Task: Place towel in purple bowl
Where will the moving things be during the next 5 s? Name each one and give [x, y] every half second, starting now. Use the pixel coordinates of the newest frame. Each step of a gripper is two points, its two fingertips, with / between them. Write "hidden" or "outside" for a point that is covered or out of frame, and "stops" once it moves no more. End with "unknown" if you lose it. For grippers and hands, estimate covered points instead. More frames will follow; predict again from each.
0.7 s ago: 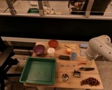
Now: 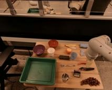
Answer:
robot's right gripper: [87, 66]/[84, 53] [87, 66]/[84, 53] [87, 66]/[84, 53] [87, 66]/[84, 53] [85, 64]/[83, 52] [83, 62]/[82, 51] [82, 63]/[81, 52] [82, 64]/[81, 53] [82, 61]/[81, 50] [81, 58]/[80, 48] [83, 57]/[82, 47]

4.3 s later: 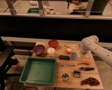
robot's right gripper: [81, 59]/[80, 48] [83, 57]/[81, 47] [82, 57]/[81, 48] [84, 58]/[82, 48] [85, 59]/[83, 50] [84, 59]/[83, 50] [84, 57]/[82, 48] [84, 58]/[83, 49] [85, 58]/[83, 49] [85, 59]/[84, 51] [87, 61]/[85, 52]

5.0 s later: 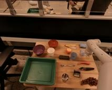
small light blue towel: [84, 53] [83, 52] [82, 52] [80, 52] [79, 51] [77, 51] [76, 51] [75, 50] [73, 50] [72, 49] [71, 49]
robot's right gripper: [87, 61]/[85, 52] [87, 61]/[86, 54] [87, 59]/[86, 55] [87, 58]/[86, 56] [87, 56]/[87, 56] [88, 55]/[87, 54] [87, 54]/[86, 53] [84, 52]/[84, 51] [80, 51]/[80, 50] [77, 50]/[76, 49] [73, 49]/[73, 48]

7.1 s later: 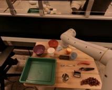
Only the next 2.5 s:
small light blue towel: [60, 48] [58, 47] [57, 47] [53, 44] [50, 45] [47, 45]
robot's right gripper: [62, 48]/[62, 47] [60, 48]/[60, 47] [60, 48]/[59, 46] [56, 44]/[56, 44] [52, 45]/[52, 44] [50, 44]/[49, 43]

